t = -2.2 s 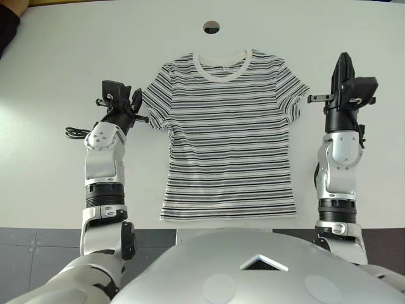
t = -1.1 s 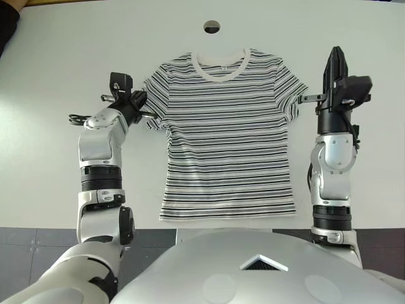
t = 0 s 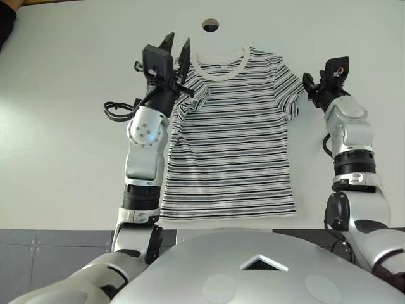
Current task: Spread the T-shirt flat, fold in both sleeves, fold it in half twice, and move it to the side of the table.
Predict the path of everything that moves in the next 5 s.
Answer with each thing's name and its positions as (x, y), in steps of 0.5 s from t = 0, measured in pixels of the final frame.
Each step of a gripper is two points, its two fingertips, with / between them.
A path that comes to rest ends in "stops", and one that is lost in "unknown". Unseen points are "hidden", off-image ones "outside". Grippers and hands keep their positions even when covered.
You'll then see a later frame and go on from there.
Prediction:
striped T-shirt: (230, 136) (230, 136) (230, 136) (228, 137) (227, 138) (227, 139) (227, 139) (227, 139) (226, 141) (226, 143) (226, 145)
left gripper: (173, 32)/(189, 38) (164, 32)/(173, 36) (155, 34)/(159, 36) (158, 53)/(161, 54) (166, 71)/(169, 72) (167, 89)/(170, 93) (165, 137)/(166, 148) (159, 187)/(158, 198) (165, 192)/(163, 200) (171, 196)/(169, 202) (177, 201)/(174, 204)
right gripper: (305, 73)/(308, 85) (303, 79)/(305, 88) (298, 85)/(299, 91) (277, 85)/(278, 89) (248, 85)/(252, 85) (257, 92)/(259, 95) (313, 91)/(302, 113) (292, 175)/(295, 191) (287, 183)/(290, 195) (281, 191)/(285, 199) (276, 199)/(280, 203)

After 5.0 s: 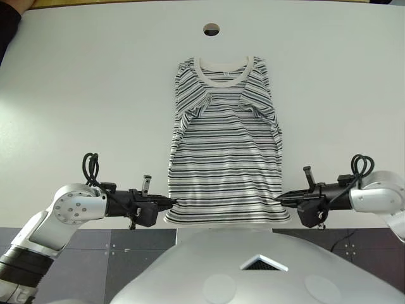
striped T-shirt: (226, 145) (226, 138) (226, 129) (226, 123) (226, 122) (226, 126) (225, 130) (227, 135) (230, 141) (233, 148) (236, 145)
left gripper: (177, 201)/(174, 204) (171, 148)/(169, 152) (167, 102)/(166, 106) (167, 92)/(173, 96) (154, 72)/(160, 74) (172, 97)/(176, 99) (200, 135)/(201, 137) (211, 155)/(211, 158) (213, 165)/(213, 168) (214, 175)/(214, 177) (215, 179)/(215, 181)
right gripper: (276, 199)/(280, 203) (279, 159)/(284, 164) (282, 118)/(285, 124) (278, 88)/(286, 85) (268, 77)/(272, 72) (267, 94)/(269, 91) (269, 116)/(270, 117) (262, 119)/(262, 121) (249, 108)/(249, 111) (235, 98)/(235, 101) (247, 95)/(248, 97)

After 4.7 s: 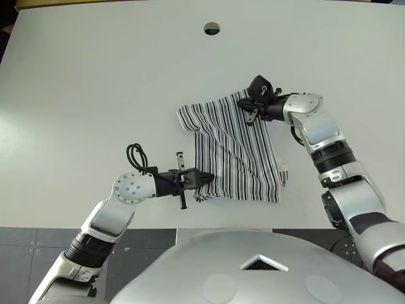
striped T-shirt: (233, 148) (239, 143) (242, 143) (242, 143) (242, 143) (242, 143) (240, 146) (239, 142) (240, 133) (240, 129) (240, 124)
left gripper: (215, 175)/(215, 177) (215, 182)/(215, 184) (213, 173)/(213, 175) (203, 168)/(202, 175) (193, 164)/(191, 174) (201, 171)/(199, 177) (204, 185)/(202, 187) (203, 167)/(201, 169) (202, 129)/(202, 133) (197, 108)/(200, 113) (192, 87)/(199, 92)
right gripper: (237, 102)/(237, 105) (254, 90)/(254, 92) (271, 92)/(271, 94) (273, 128)/(278, 135) (276, 163)/(284, 175) (266, 175)/(272, 182) (263, 181)/(267, 184) (269, 165)/(274, 168) (275, 133)/(282, 136) (283, 96)/(292, 95) (292, 59)/(302, 54)

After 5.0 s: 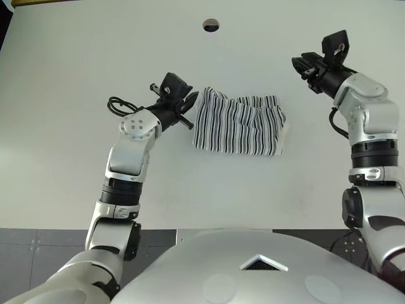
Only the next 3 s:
striped T-shirt: (240, 124) (240, 124) (260, 122) (304, 120) (337, 123) (350, 125) (350, 125)
left gripper: (192, 87)/(199, 92) (178, 71)/(182, 74) (173, 65)/(176, 67) (168, 71)/(171, 73) (142, 71)/(145, 73) (114, 61)/(118, 62) (101, 55)/(105, 55)
right gripper: (292, 59)/(302, 54) (242, 92)/(247, 89) (235, 111)/(237, 109) (290, 92)/(293, 90) (342, 47)/(346, 46) (364, 34)/(368, 34) (376, 38)/(380, 37)

